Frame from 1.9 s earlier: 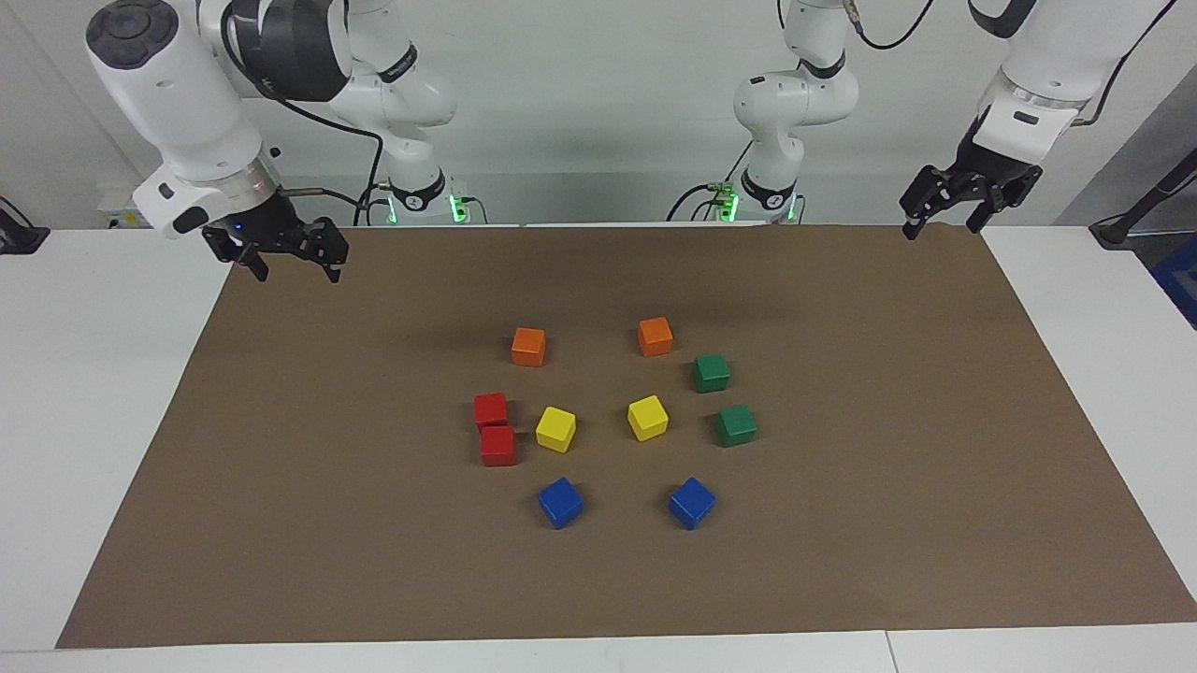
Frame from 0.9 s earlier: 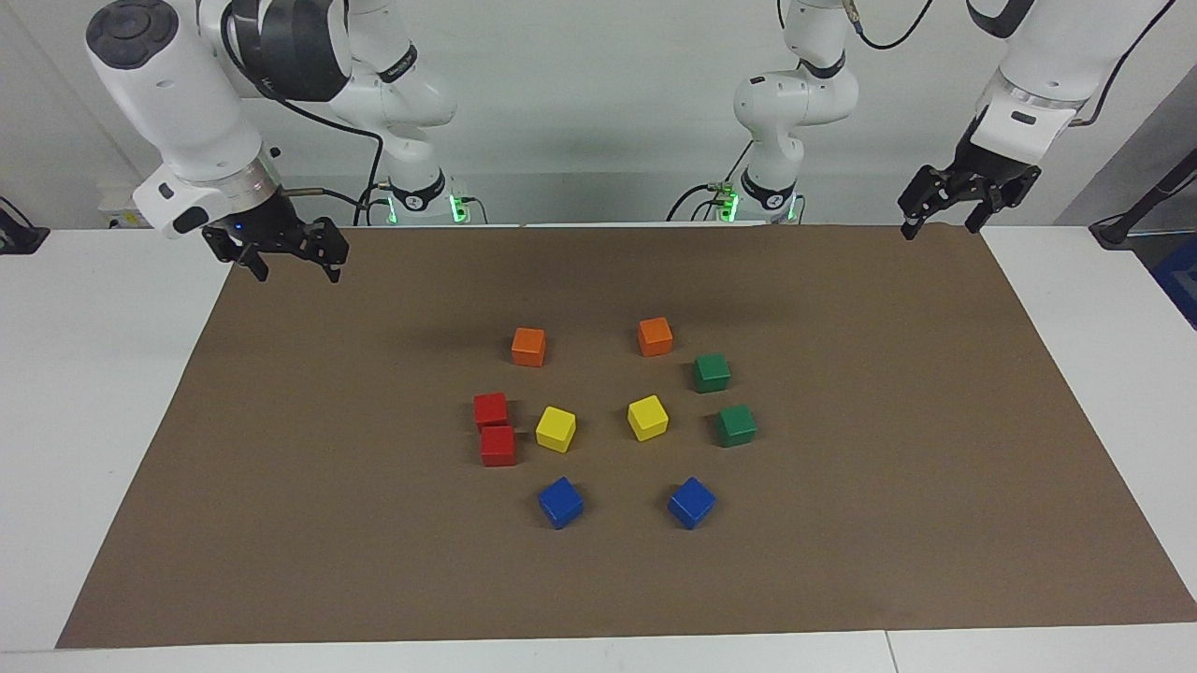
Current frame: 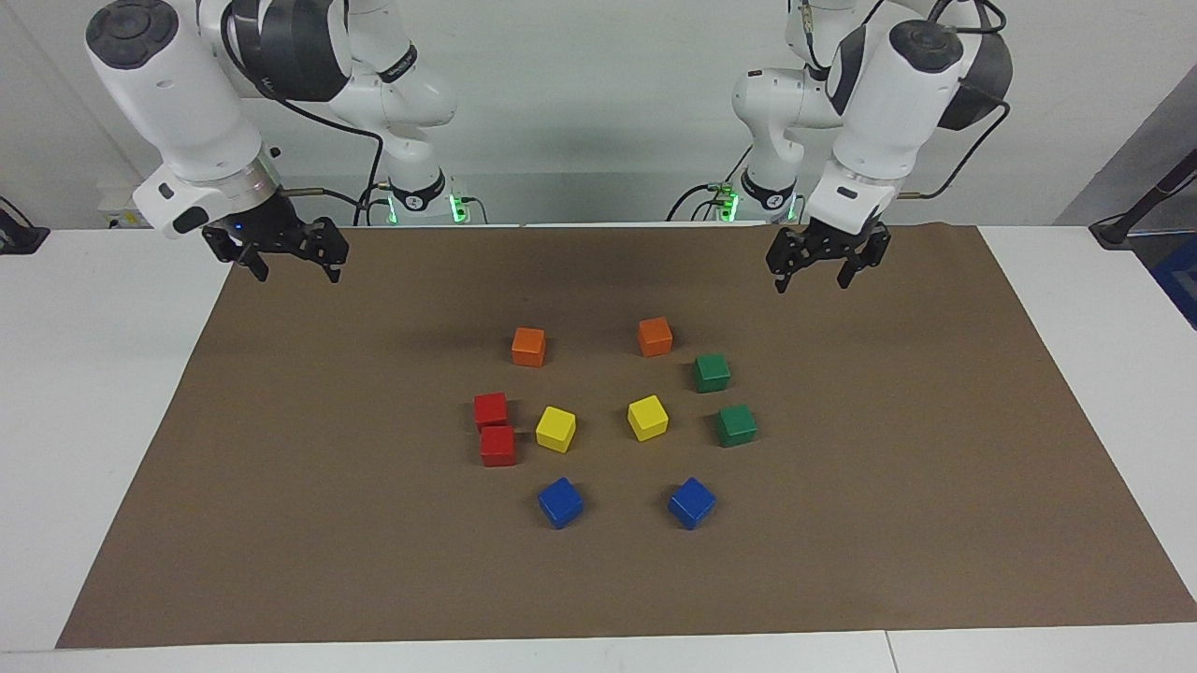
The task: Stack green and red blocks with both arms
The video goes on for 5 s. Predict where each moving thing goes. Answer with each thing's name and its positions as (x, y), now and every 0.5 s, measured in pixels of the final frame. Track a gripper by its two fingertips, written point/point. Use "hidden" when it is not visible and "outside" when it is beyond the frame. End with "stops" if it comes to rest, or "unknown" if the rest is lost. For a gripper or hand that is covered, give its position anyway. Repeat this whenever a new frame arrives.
green block: (711, 372) (711, 372) (711, 372) (711, 372) (711, 372) (711, 372) (709, 373) (736, 373) (833, 351) (931, 328) (937, 333)
robot's left gripper: (784, 289)/(841, 284) (728, 340)/(779, 334) (706, 358)/(755, 352) (693, 364)/(741, 358) (678, 373)/(724, 366) (680, 379)/(726, 372) (690, 383)/(717, 380) (703, 386)/(731, 383) (815, 352)/(846, 348) (938, 324)/(968, 323) (916, 341)/(945, 341)
robot's right gripper: (266, 275)/(333, 277) (266, 275)/(333, 277) (266, 275)/(333, 277) (266, 275)/(333, 277) (266, 275)/(333, 277) (266, 275)/(333, 277) (263, 281)/(330, 282) (319, 302)/(385, 301) (398, 345)/(459, 343) (425, 375)/(482, 374) (444, 379)/(499, 376)

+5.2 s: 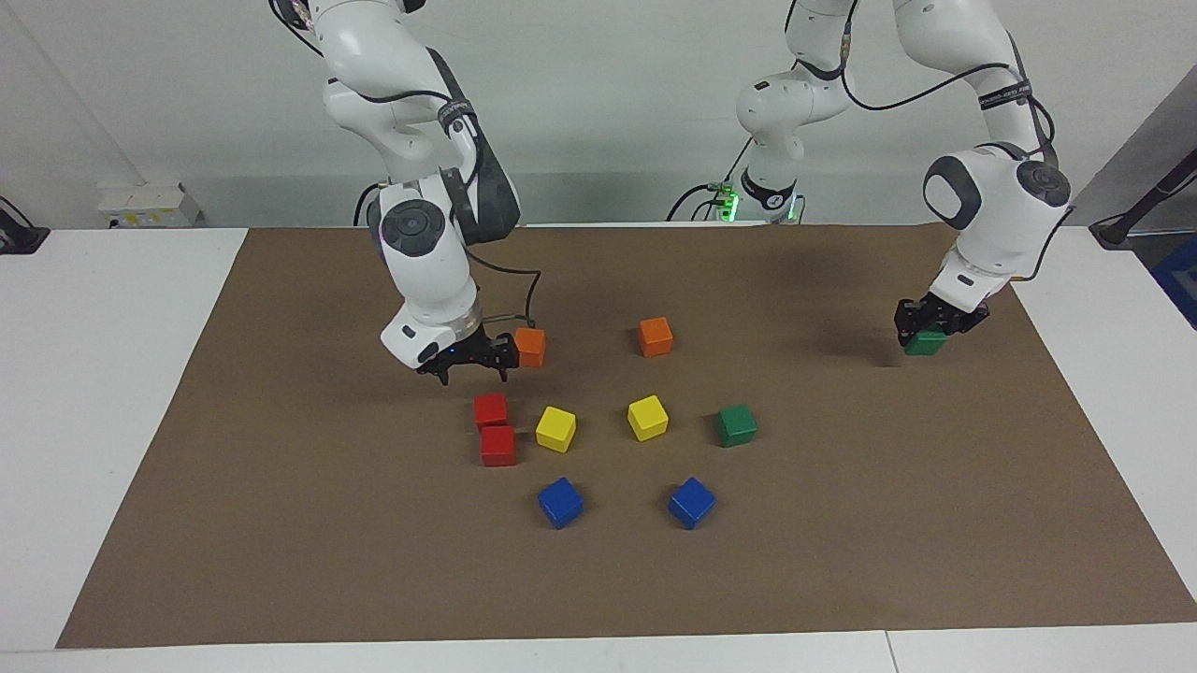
red block: (490, 411) (490, 411) (490, 411) (488, 411) (473, 409) (322, 419) (320, 417) (328, 420) stops
robot's left gripper: (906, 343)/(935, 343) (896, 353)/(923, 353) (889, 354)/(915, 355) (888, 356)/(914, 356) (886, 355)/(920, 356) (916, 353)/(967, 355) (926, 343)/(984, 347) (894, 339)/(954, 345) (837, 371)/(896, 374) (772, 395)/(829, 398) (753, 409)/(809, 413)
robot's right gripper: (447, 382)/(501, 379) (461, 399)/(514, 395) (465, 408)/(517, 404) (466, 414)/(514, 411) (457, 410)/(488, 408) (303, 417)/(338, 414) (303, 417)/(336, 413) (314, 419)/(346, 414) (318, 421)/(349, 416) (318, 424)/(349, 419) (302, 423)/(357, 414)

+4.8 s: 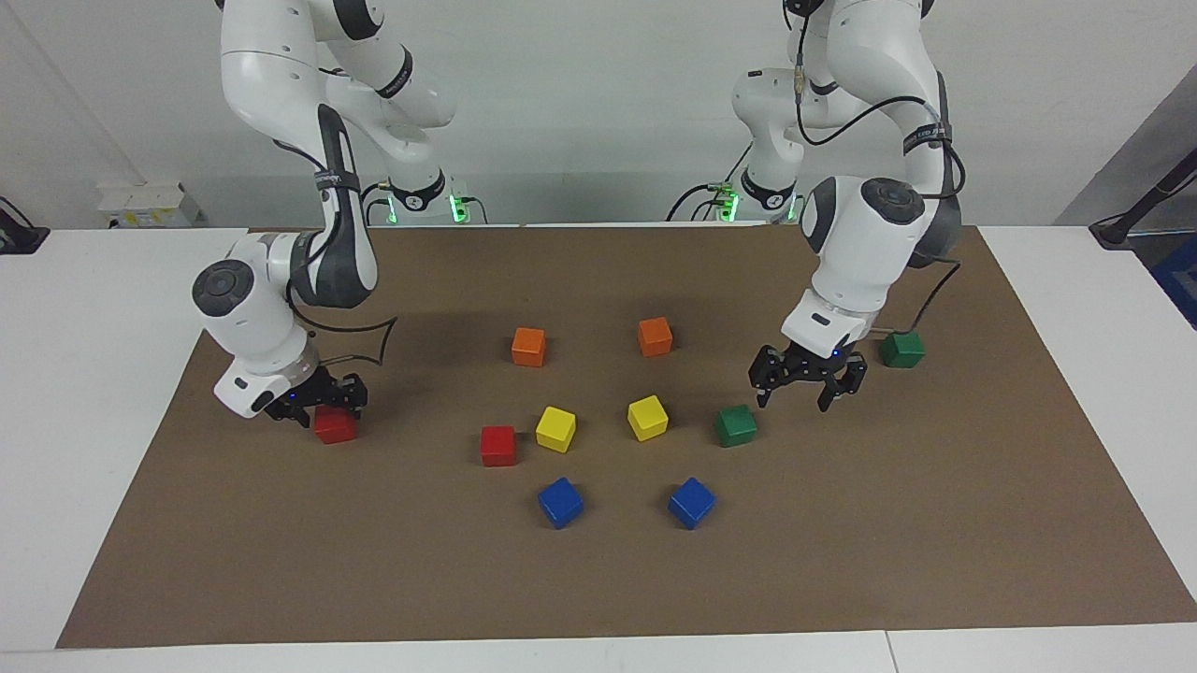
green block: (735, 424) (735, 424) (735, 424) (735, 424) (735, 424) (736, 425) (738, 426) (750, 423) (798, 406) (881, 372) (938, 343)
red block: (497, 445) (497, 445) (497, 445) (497, 445) (497, 445) (497, 446) (480, 439) (394, 404) (291, 370) (303, 384) (315, 397)
robot's left gripper: (765, 404)/(821, 408) (737, 416)/(791, 421) (729, 422)/(780, 417) (716, 420)/(766, 415) (719, 426)/(769, 420) (718, 433)/(767, 425) (719, 436)/(765, 429) (728, 438)/(757, 435) (791, 410)/(823, 405) (935, 358)/(968, 360) (925, 352)/(956, 353)
robot's right gripper: (308, 423)/(355, 416) (282, 402)/(341, 393) (312, 375)/(379, 368) (419, 408)/(481, 406) (448, 437)/(506, 438) (467, 444)/(521, 447) (480, 444)/(513, 446) (376, 388)/(412, 388) (271, 374)/(308, 369) (296, 390)/(330, 385) (300, 398)/(334, 393)

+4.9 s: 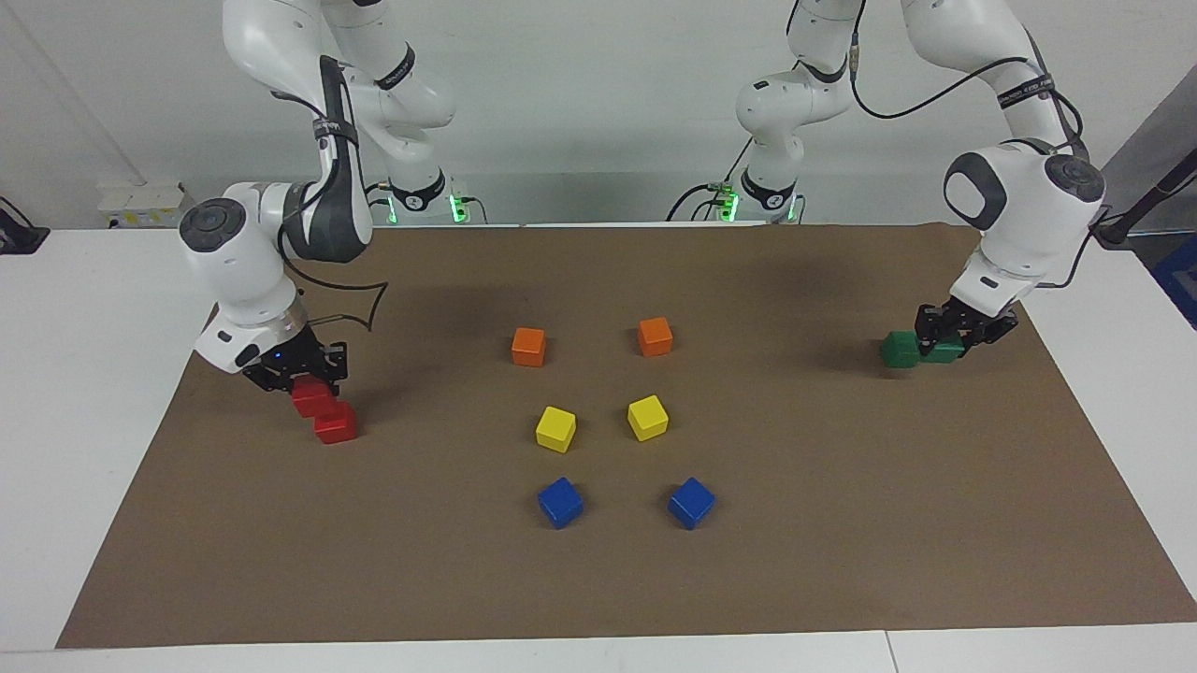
robot's left gripper: (928, 353)/(958, 354) (918, 350)/(947, 351) (913, 347)/(942, 347) (909, 347)/(938, 347) (902, 343)/(947, 345) (939, 318)/(997, 323) (948, 306)/(1008, 308) (952, 306)/(1010, 303) (940, 291)/(999, 287) (933, 264)/(993, 260) (932, 259)/(992, 255)
robot's right gripper: (300, 397)/(333, 392) (307, 405)/(340, 400) (309, 407)/(342, 401) (308, 407)/(341, 402) (307, 407)/(342, 402) (293, 405)/(349, 398) (262, 351)/(326, 344) (266, 252)/(333, 243) (277, 246)/(343, 240) (274, 257)/(340, 250) (272, 258)/(338, 251)

